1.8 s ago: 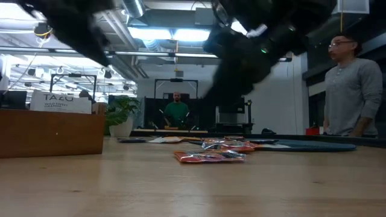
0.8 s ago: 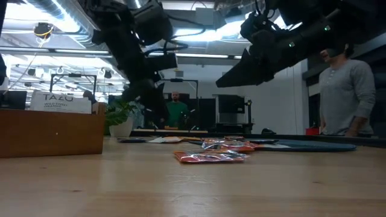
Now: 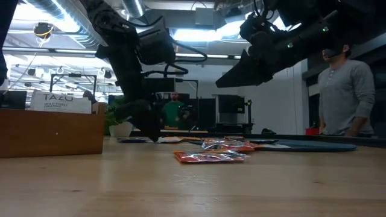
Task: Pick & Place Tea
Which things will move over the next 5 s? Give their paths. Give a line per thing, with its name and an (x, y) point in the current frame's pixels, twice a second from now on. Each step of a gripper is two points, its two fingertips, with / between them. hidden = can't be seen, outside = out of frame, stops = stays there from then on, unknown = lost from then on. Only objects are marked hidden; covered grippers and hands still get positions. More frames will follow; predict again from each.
white and orange Tazo tea bag: (165, 140) (165, 140) (164, 139) (163, 139) (152, 141) (148, 142) (149, 142) (150, 142) (150, 142) (148, 142) (146, 143)
robot's left gripper: (159, 136)/(157, 140) (158, 143)/(154, 148) (155, 146)/(155, 147) (151, 150)/(151, 150) (143, 128)/(143, 128) (150, 125)/(150, 125) (139, 144)/(139, 144) (138, 145)/(138, 145) (141, 144)/(141, 144) (146, 142)/(146, 142) (137, 146)/(137, 146)
robot's right gripper: (216, 86)/(216, 86) (214, 83)/(214, 83) (212, 79)/(212, 80) (214, 83)/(214, 84) (213, 84)/(214, 85) (212, 83)/(212, 84) (209, 95)/(209, 95) (182, 137)/(182, 133) (178, 135)/(177, 128) (178, 148)/(176, 140) (176, 149)/(174, 141)

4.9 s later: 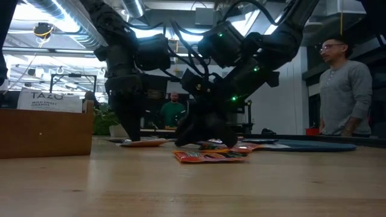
white and orange Tazo tea bag: (145, 143) (157, 141) (158, 139) (167, 120) (197, 96) (217, 72) (206, 54) (195, 36) (192, 32) (188, 34) (163, 42)
robot's left gripper: (137, 145)/(137, 145) (149, 149)/(149, 149) (149, 148)/(149, 148) (151, 121)/(151, 119) (175, 96)/(177, 89) (188, 59)/(192, 49) (184, 54)/(187, 44) (184, 43)/(185, 31) (184, 37)/(185, 32) (183, 31)/(183, 31) (157, 40)/(157, 40)
robot's right gripper: (178, 150)/(176, 141) (175, 148)/(174, 140) (174, 145)/(174, 144) (183, 121)/(183, 121) (212, 96)/(212, 96) (224, 73)/(224, 73) (210, 41)/(210, 41) (202, 34)/(203, 34) (202, 35)/(203, 34) (200, 45)/(203, 40) (201, 45)/(206, 42)

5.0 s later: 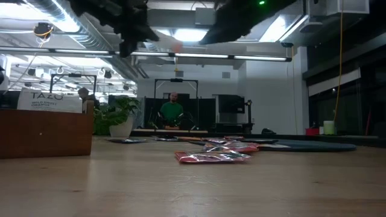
white and orange Tazo tea bag: (163, 42) (131, 41) (98, 40) (62, 40) (58, 60) (58, 70) (56, 88) (55, 105) (53, 119) stops
robot's left gripper: (157, 40)/(157, 40) (127, 44)/(127, 44) (89, 33)/(89, 33) (53, 24)/(53, 24) (50, 51)/(50, 51) (43, 60)/(43, 60) (55, 71)/(55, 71) (53, 76)/(52, 75) (52, 78)/(51, 74) (107, 85)/(107, 83) (200, 85)/(201, 82)
robot's right gripper: (201, 45)/(206, 42) (231, 78)/(232, 79) (246, 112)/(250, 112) (246, 112)/(249, 112) (246, 111)/(250, 111) (246, 111)/(250, 111) (243, 108)/(247, 109) (243, 108)/(246, 108) (243, 108)/(246, 108) (244, 109)/(248, 110) (279, 127)/(283, 128)

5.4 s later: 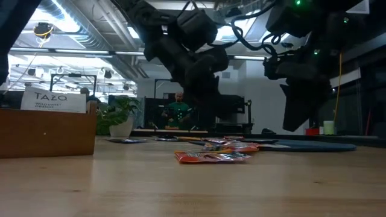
white and orange Tazo tea bag: (269, 146) (269, 146) (241, 145) (216, 143) (212, 143) (207, 142) (203, 141) (199, 140) (196, 139) (194, 136) (190, 122)
flat blue plate: (273, 145) (273, 145) (268, 145) (260, 145) (258, 145) (255, 145) (254, 145) (253, 145) (252, 145) stops
shiny orange snack packet: (231, 148) (231, 148) (227, 146) (224, 148) stops
robot's left gripper: (228, 118)/(229, 116) (219, 111)/(220, 111) (214, 115)/(214, 115) (200, 123)/(200, 123) (188, 128)/(189, 128) (189, 127)/(191, 126) (172, 136)/(175, 134) (173, 142)/(182, 134) (181, 140)/(189, 131) (183, 138)/(184, 137) (173, 122)/(174, 121)
robot's right gripper: (286, 130)/(290, 131) (281, 142)/(285, 142) (253, 148)/(255, 148) (232, 142)/(233, 142) (227, 139)/(227, 139) (223, 158)/(223, 158) (221, 156)/(221, 157) (221, 156)/(221, 156) (214, 151)/(214, 151) (213, 149)/(213, 149) (208, 134)/(210, 136)

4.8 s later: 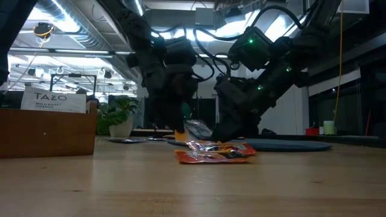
white and orange Tazo tea bag: (193, 131) (185, 109) (177, 86) (170, 67) (177, 46) (186, 26) (194, 22) (196, 25) (194, 41) (189, 41) (184, 36)
robot's left gripper: (181, 131)/(181, 131) (156, 112)/(156, 112) (159, 86)/(159, 85) (153, 64)/(153, 64) (164, 50)/(164, 49) (174, 30)/(174, 29) (185, 27)/(185, 27) (183, 29)/(184, 28) (172, 32)/(172, 30) (174, 34)/(174, 30) (175, 29)/(175, 25)
robot's right gripper: (210, 147)/(211, 147) (203, 101)/(205, 106) (196, 85)/(198, 90) (189, 65)/(190, 71) (185, 49)/(186, 57) (183, 29)/(183, 37) (183, 25)/(184, 30) (183, 32)/(184, 33) (185, 50)/(185, 51) (182, 58)/(182, 59) (176, 45)/(176, 46)

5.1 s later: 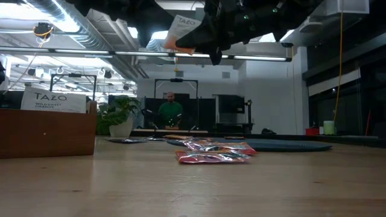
white and orange Tazo tea bag: (183, 35) (184, 39) (182, 35) (182, 35) (182, 35) (178, 41) (166, 48) (132, 37) (97, 26) (81, 34) (68, 40)
robot's left gripper: (176, 26)/(176, 22) (174, 26)/(173, 21) (177, 26)/(177, 18) (180, 22)/(179, 14) (184, 24)/(184, 17) (183, 19)/(183, 19) (169, 39)/(169, 39) (132, 17)/(132, 17) (91, 4)/(91, 4) (78, 17)/(78, 17) (64, 18)/(64, 18)
robot's right gripper: (177, 46)/(177, 47) (178, 50)/(178, 50) (176, 45)/(176, 46) (176, 45)/(176, 46) (176, 45)/(176, 46) (176, 45)/(176, 46) (185, 65)/(187, 71) (194, 82)/(196, 86) (191, 76)/(192, 81) (188, 70)/(190, 76) (188, 71)/(190, 76)

